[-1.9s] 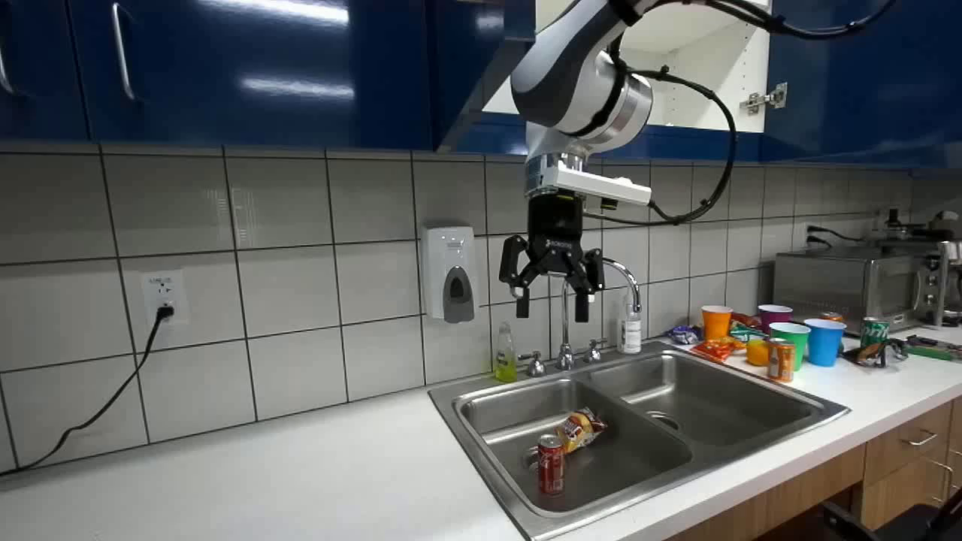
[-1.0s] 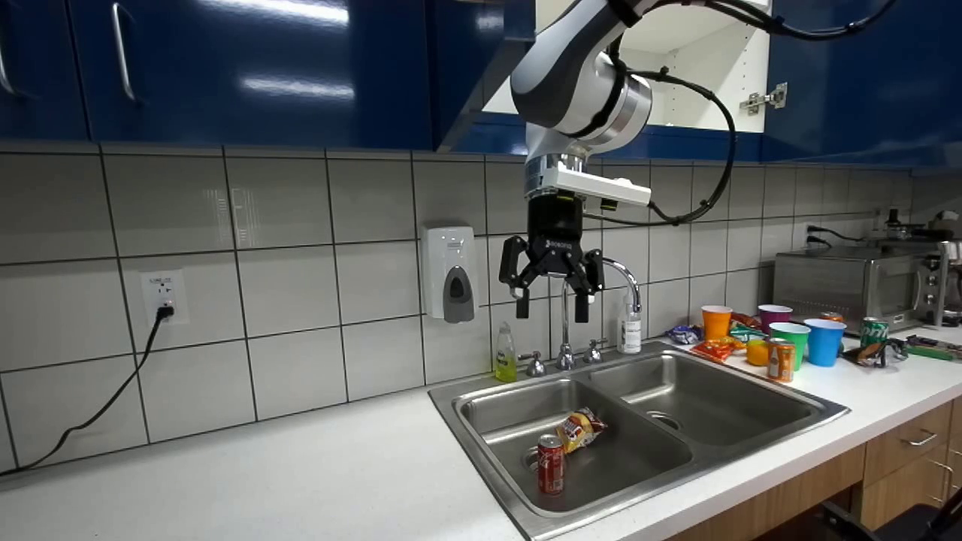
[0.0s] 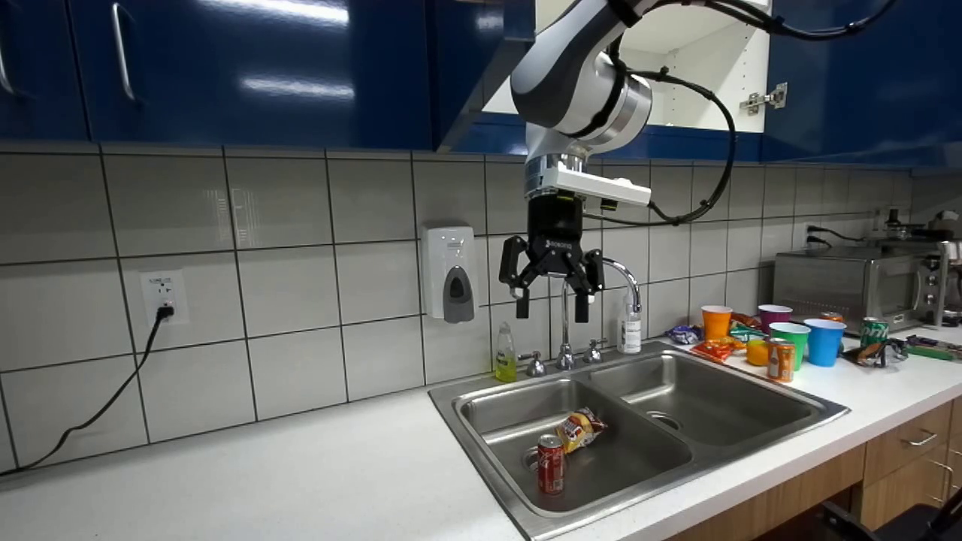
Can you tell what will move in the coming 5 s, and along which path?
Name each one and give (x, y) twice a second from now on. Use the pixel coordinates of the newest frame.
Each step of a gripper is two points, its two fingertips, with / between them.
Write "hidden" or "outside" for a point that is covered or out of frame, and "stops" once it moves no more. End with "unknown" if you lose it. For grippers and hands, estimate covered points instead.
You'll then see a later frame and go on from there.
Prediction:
gripper: (578, 322)/(526, 319) (578, 322)/(526, 319) (578, 322)/(526, 319) (578, 323)/(526, 320) (581, 330)/(529, 327) (598, 335)/(547, 331) (615, 340)/(566, 337) (622, 354)/(577, 355) (633, 366)/(589, 369) (631, 385)/(590, 389) (628, 405)/(589, 411)

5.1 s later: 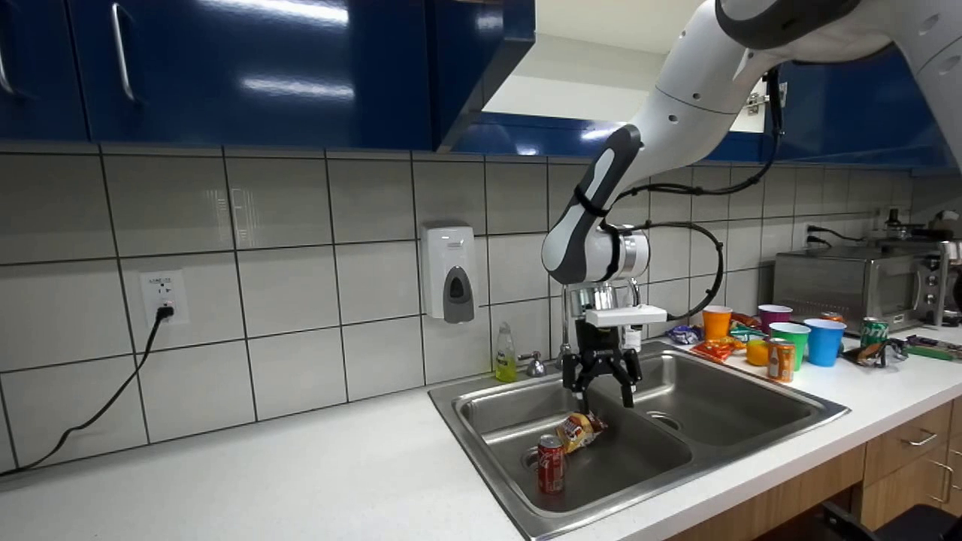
gripper: (627, 407)/(588, 414) (622, 426)/(583, 434) (618, 441)/(580, 450) (615, 454)/(577, 464) (616, 455)/(577, 465) (616, 455)/(577, 465) (616, 455)/(577, 465) (616, 455)/(577, 465) (614, 459)/(576, 469) (608, 462)/(570, 472) (606, 467)/(568, 477)

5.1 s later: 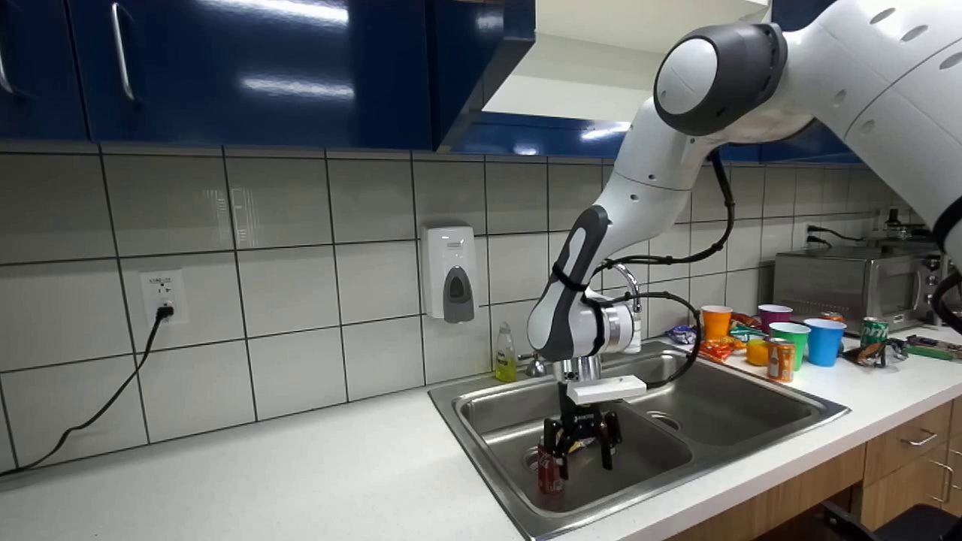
gripper: (606, 468)/(567, 478) (604, 467)/(566, 476) (603, 463)/(564, 472) (602, 465)/(563, 475) (604, 467)/(566, 477) (600, 466)/(562, 476) (594, 462)/(556, 472) (585, 462)/(548, 471) (583, 460)/(545, 469) stops

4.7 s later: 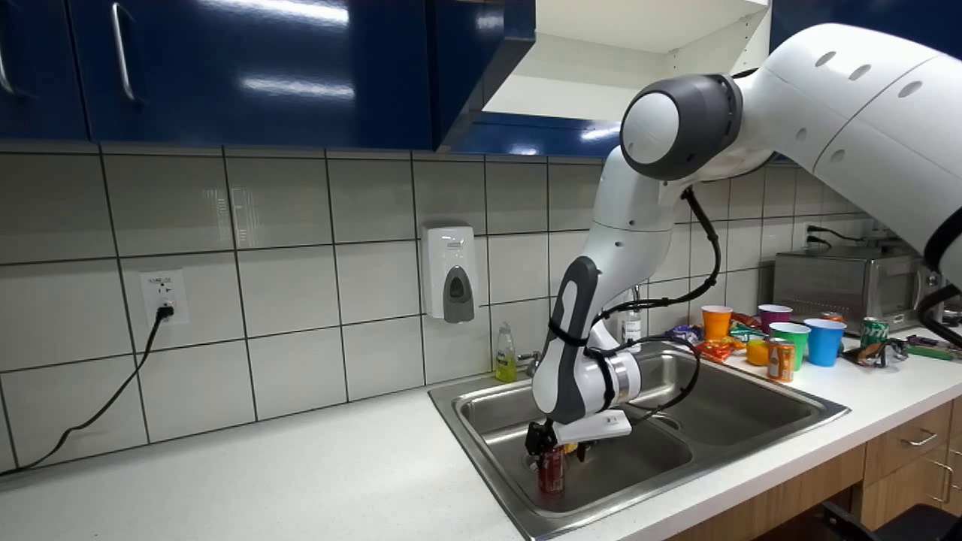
gripper: (578, 458)/(541, 467) (576, 458)/(539, 466) (574, 459)/(537, 466) (572, 458)/(535, 466) (569, 458)/(533, 465) (567, 455)/(530, 461) (561, 455)/(533, 461) (557, 455)/(533, 459) (554, 455)/(530, 460) stops

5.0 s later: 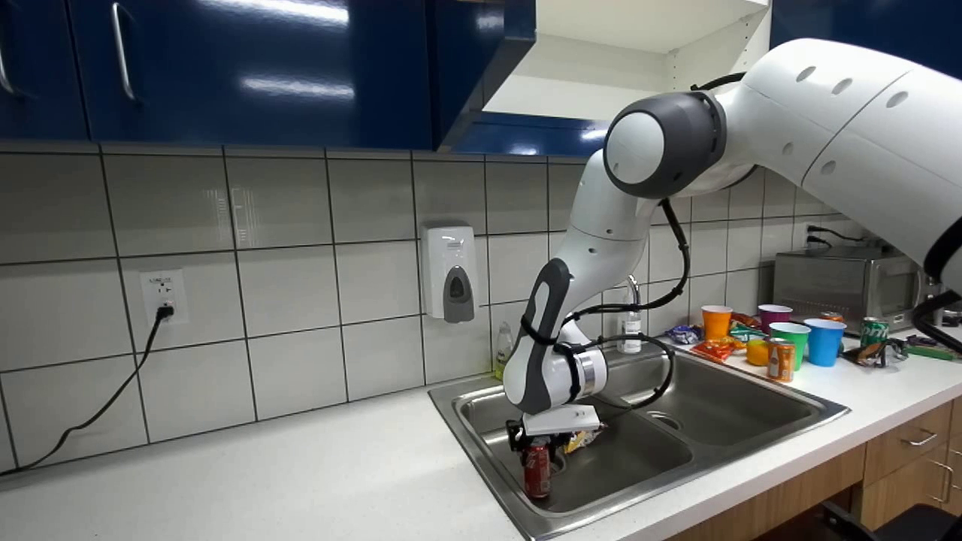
red soda can: (537, 469) (537, 458) (540, 448) (551, 443) (565, 441) (580, 441) (590, 438) (597, 429) (602, 416) (604, 402) (598, 388)
gripper: (550, 458)/(525, 463) (548, 448)/(523, 452) (552, 441)/(526, 445) (564, 435)/(537, 438) (579, 433)/(551, 436) (594, 432)/(565, 436) (604, 430)/(574, 434) (610, 419)/(579, 422) (616, 407)/(584, 410) (619, 394)/(586, 395) (614, 380)/(581, 381)

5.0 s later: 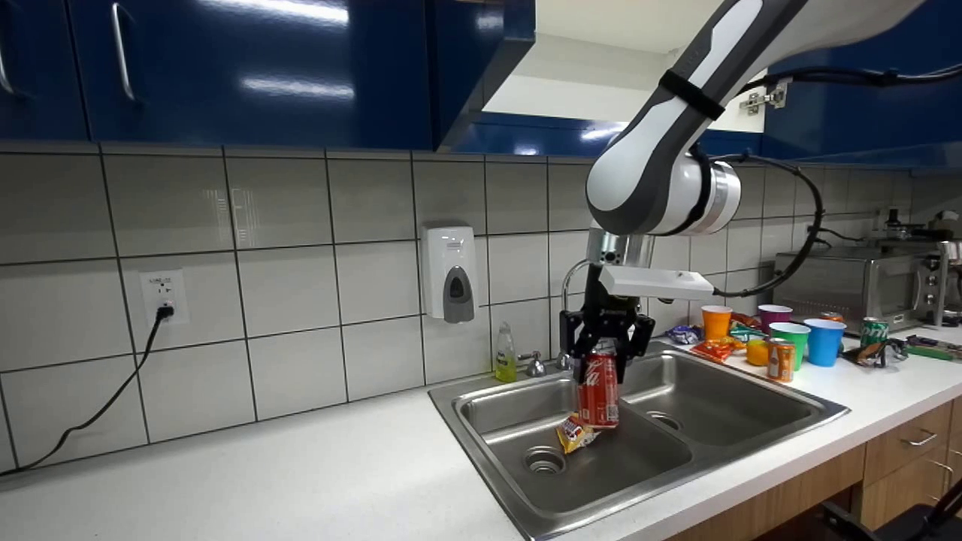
red soda can: (598, 388) (586, 367) (584, 363) (583, 361) (582, 362) (581, 354) (579, 342) (575, 323) (571, 306) (568, 290) (567, 270)
gripper: (614, 380)/(581, 381) (601, 360)/(568, 360) (599, 355)/(567, 354) (599, 356)/(567, 355) (599, 358)/(566, 357) (596, 350)/(563, 349) (596, 337)/(563, 337) (590, 318)/(559, 317) (588, 303)/(556, 302) (585, 286)/(553, 284) (583, 267)/(551, 264)

